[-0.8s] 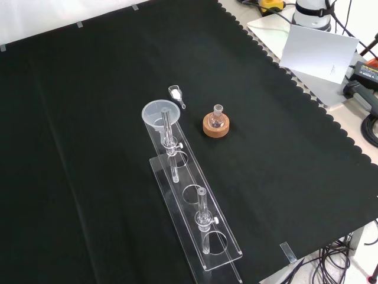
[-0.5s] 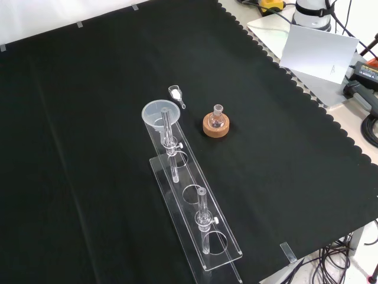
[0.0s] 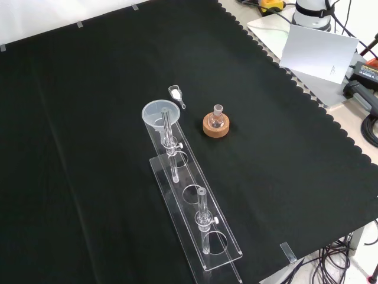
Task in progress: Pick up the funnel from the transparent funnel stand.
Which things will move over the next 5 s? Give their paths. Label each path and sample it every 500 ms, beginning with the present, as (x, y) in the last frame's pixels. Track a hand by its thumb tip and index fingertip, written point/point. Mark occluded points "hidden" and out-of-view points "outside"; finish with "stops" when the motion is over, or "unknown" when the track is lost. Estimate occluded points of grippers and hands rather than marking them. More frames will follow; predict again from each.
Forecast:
white five-fingered robot hand: outside outside (211, 23)/(139, 8) (211, 33)/(139, 18) (208, 54)/(139, 44) (205, 74)/(137, 71) (201, 90)/(134, 92) (198, 105)/(133, 111) (198, 109)/(134, 117) (198, 114)/(135, 124) (196, 117)/(134, 127)

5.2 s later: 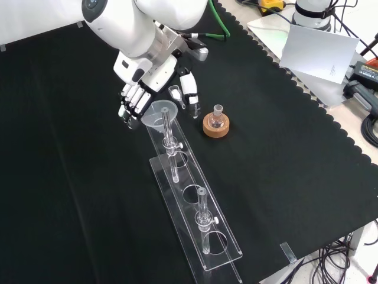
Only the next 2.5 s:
translucent plastic funnel: (159, 117) (159, 117) (162, 115) (164, 114) (164, 107) (160, 91)
glass tube with stopcock: (171, 145) (171, 145) (174, 144) (177, 143) stops
white five-fingered robot hand: (194, 117)/(133, 127) (190, 120)/(130, 131) (189, 118)/(135, 128) (187, 117)/(139, 126) (185, 111)/(140, 119) (181, 98)/(133, 104)

